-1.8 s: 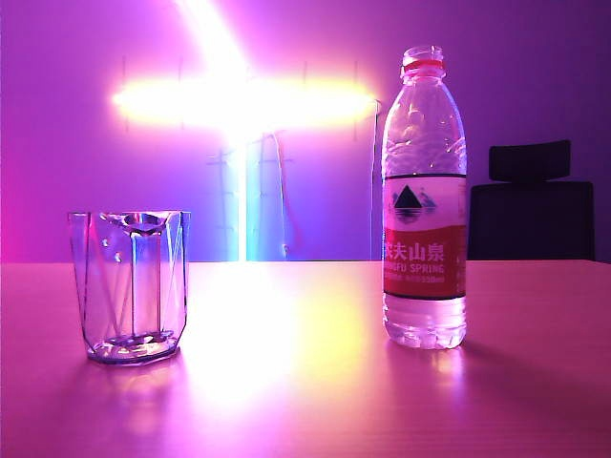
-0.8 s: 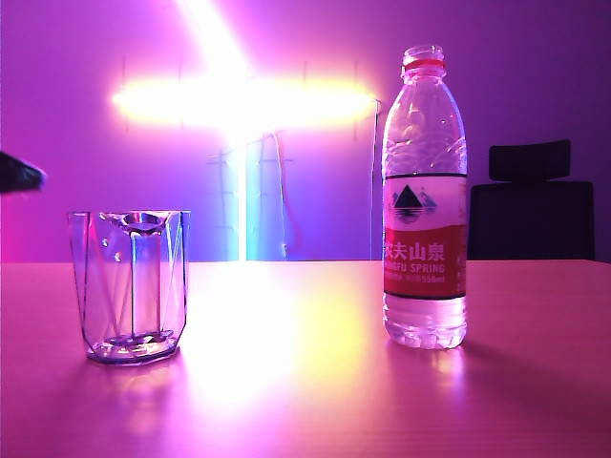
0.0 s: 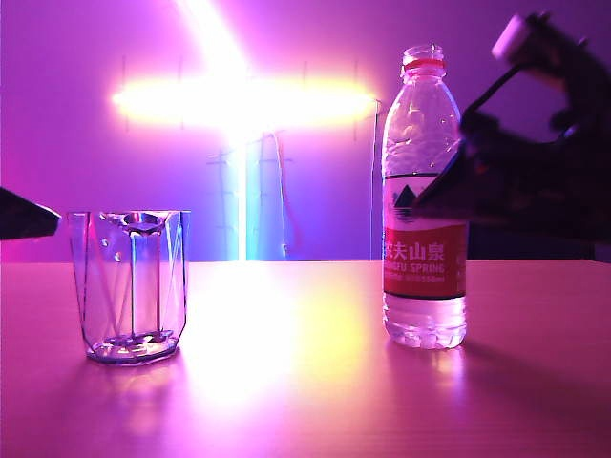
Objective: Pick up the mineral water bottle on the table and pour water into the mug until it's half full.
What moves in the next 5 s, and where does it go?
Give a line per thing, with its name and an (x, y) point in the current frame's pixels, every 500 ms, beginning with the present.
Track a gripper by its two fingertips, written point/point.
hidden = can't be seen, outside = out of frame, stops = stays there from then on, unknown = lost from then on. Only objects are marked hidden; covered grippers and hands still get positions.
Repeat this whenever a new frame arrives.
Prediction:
clear water bottle with red label: (425, 200) (425, 200) (422, 200) (354, 176) (302, 163) (289, 173) (287, 189) (283, 178) (282, 182) (282, 181) (286, 178)
robot's left gripper: (58, 225)/(58, 225) (58, 224)/(58, 224) (58, 222)/(58, 222) (13, 174)/(13, 174) stops
robot's right gripper: (424, 206)/(499, 221) (375, 241)/(443, 256) (376, 239)/(421, 250) (350, 202)/(380, 210) (289, 223)/(314, 207) (297, 227)/(313, 199) (312, 241)/(321, 207) (309, 222)/(315, 186) (310, 219)/(311, 182) (312, 212)/(311, 174) (316, 203)/(313, 165)

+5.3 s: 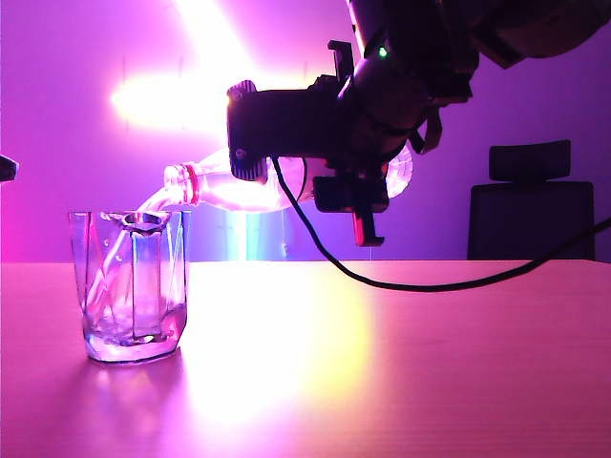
clear water bottle with red label: (289, 177) (289, 166) (286, 164) (277, 165) (275, 160) (321, 139) (391, 172) (395, 199) (402, 199) stops
robot's left gripper: (13, 170)/(13, 170) (13, 170)/(13, 170) (13, 170)/(13, 170) (13, 170)/(13, 170) (13, 170)/(13, 170) (13, 170)/(13, 170) (13, 170)/(13, 170) (13, 170)/(13, 170) (13, 170)/(13, 170) (12, 170)/(12, 170) outside
robot's right gripper: (321, 202)/(317, 164) (319, 187)/(316, 149) (319, 187)/(316, 149) (301, 196)/(304, 159) (298, 204)/(312, 171) (307, 185)/(341, 177) (354, 214)/(391, 220) (356, 241)/(393, 247) (354, 242)/(431, 255) (373, 200)/(455, 222) (422, 94)/(508, 134)

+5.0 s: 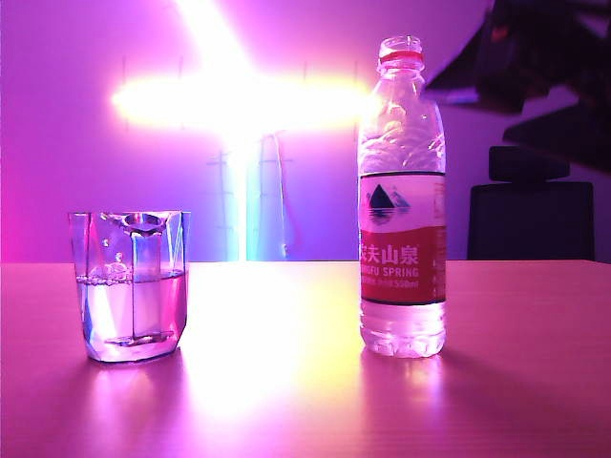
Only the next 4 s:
robot's right gripper: (423, 90)/(509, 132) (523, 29)/(523, 29) (587, 16)/(588, 17) outside outside outside outside outside outside

